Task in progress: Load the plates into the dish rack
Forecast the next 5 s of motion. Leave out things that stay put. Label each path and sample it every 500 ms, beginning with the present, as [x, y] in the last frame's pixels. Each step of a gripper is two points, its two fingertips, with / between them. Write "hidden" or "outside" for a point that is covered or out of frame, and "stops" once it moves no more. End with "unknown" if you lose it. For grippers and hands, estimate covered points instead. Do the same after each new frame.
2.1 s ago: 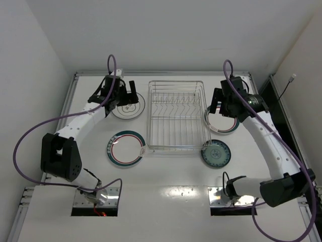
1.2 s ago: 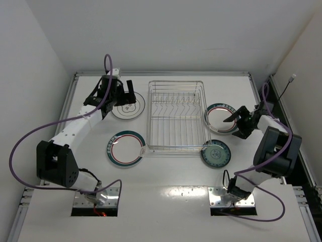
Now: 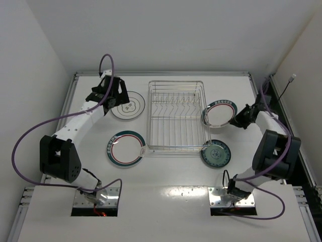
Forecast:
white plate with green and red rim: [219, 114] [225, 100] [218, 90] [209, 92] [202, 100] [198, 103] [197, 99] stops
small teal patterned plate: [216, 154] [216, 154] [216, 154] [216, 154] [216, 154] [216, 154] [216, 154] [216, 154] [216, 153] [215, 151] [216, 147]
robot's right gripper: [230, 121]/[230, 121] [236, 106]/[236, 106] [227, 95]/[227, 95] [222, 92]/[222, 92] [214, 96]/[214, 96] [207, 96]/[216, 97] [234, 125]/[249, 133] [226, 151]/[236, 163] [221, 156]/[229, 167] [220, 161]/[220, 161] [225, 156]/[225, 156]

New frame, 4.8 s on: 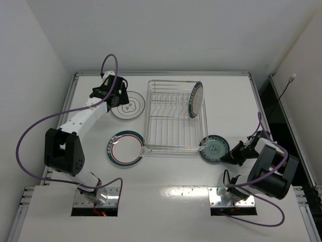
small teal patterned plate: [214, 149] [220, 143] [224, 132] [222, 109] [209, 89] [199, 90] [188, 92] [177, 93] [187, 93] [194, 94] [193, 99]
robot's right gripper: [222, 159]/[222, 159] [227, 152]/[227, 152] [230, 142]/[230, 142] [233, 113]/[233, 113] [216, 96]/[216, 96] [212, 98]/[212, 98] [200, 86]/[201, 86] [181, 97]/[181, 97] [197, 94]/[197, 94] [204, 95]/[204, 95] [200, 102]/[200, 102]

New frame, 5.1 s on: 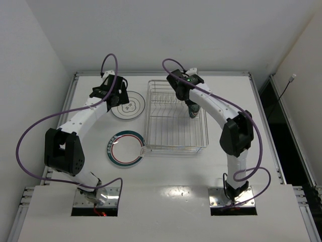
white plate with thin dark rim and central motif: [128, 105] [128, 105] [128, 105] [128, 105] [128, 105] [128, 105] [128, 105] [128, 105] [130, 104] [129, 89] [137, 85]
robot's left gripper: [104, 104]/[122, 100] [105, 104]/[122, 100] [106, 104]/[123, 100] [105, 104]/[123, 100] [103, 105]/[121, 102] [98, 112]/[114, 107] [109, 115]/[120, 106] [117, 113]/[122, 107] [118, 110]/[118, 110] [116, 97]/[116, 97] [120, 96]/[120, 96]
robot's right gripper: [200, 101]/[200, 101] [200, 101]/[200, 101] [202, 96]/[202, 96] [192, 110]/[193, 110] [182, 107]/[193, 107] [186, 111]/[198, 109] [182, 121]/[196, 118] [185, 128]/[198, 124] [185, 129]/[199, 125] [185, 130]/[199, 127] [176, 125]/[187, 121]

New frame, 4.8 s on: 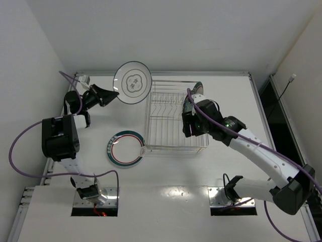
white plate with thin dark rim and central motif: [132, 83] [145, 89] [157, 94] [178, 95] [195, 96] [190, 98] [187, 100] stops
white plate with green and red rim: [126, 148] [126, 148] [126, 148] [126, 148] [126, 148] [126, 148] [126, 148] [126, 148] [126, 148] [126, 148] [133, 145]
robot's left gripper: [118, 93]/[118, 93] [135, 99]/[135, 99] [140, 100]/[140, 100] [139, 95]/[145, 92] [123, 99]/[135, 95] [116, 104]/[130, 99] [107, 119]/[121, 111] [99, 124]/[113, 116] [105, 126]/[116, 118] [100, 139]/[112, 131] [115, 144]/[120, 141]
robot's right gripper: [184, 130]/[193, 127] [159, 110]/[170, 107] [165, 101]/[167, 101] [190, 102]/[191, 102] [201, 100]/[202, 101] [197, 101]/[197, 102] [191, 105]/[195, 105] [190, 101]/[199, 101] [198, 108]/[213, 108] [195, 110]/[210, 109] [194, 110]/[209, 108]

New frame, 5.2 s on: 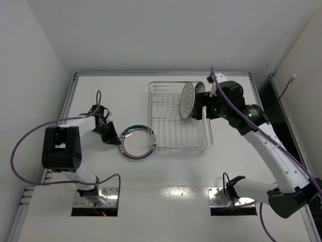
white plate with green and red rim: [137, 142] [133, 137] [115, 121] [127, 110] [145, 115] [161, 116] [184, 96] [186, 101] [185, 99] stops
robot's left gripper: [120, 144]/[120, 144] [115, 141]/[115, 141] [101, 121]/[101, 121] [107, 110]/[107, 110] [124, 112]/[124, 112] [135, 117]/[138, 116] [96, 120]/[111, 113] [85, 129]/[101, 121] [85, 128]/[102, 120] [86, 128]/[103, 121] [88, 129]/[105, 121]
robot's right gripper: [195, 111]/[211, 108] [197, 112]/[213, 108] [192, 116]/[208, 113] [173, 131]/[183, 130] [165, 124]/[170, 126] [168, 123]/[168, 123] [191, 101]/[192, 101] [193, 104]/[194, 104] [190, 101]/[192, 101] [186, 97]/[201, 97] [188, 123]/[206, 120]

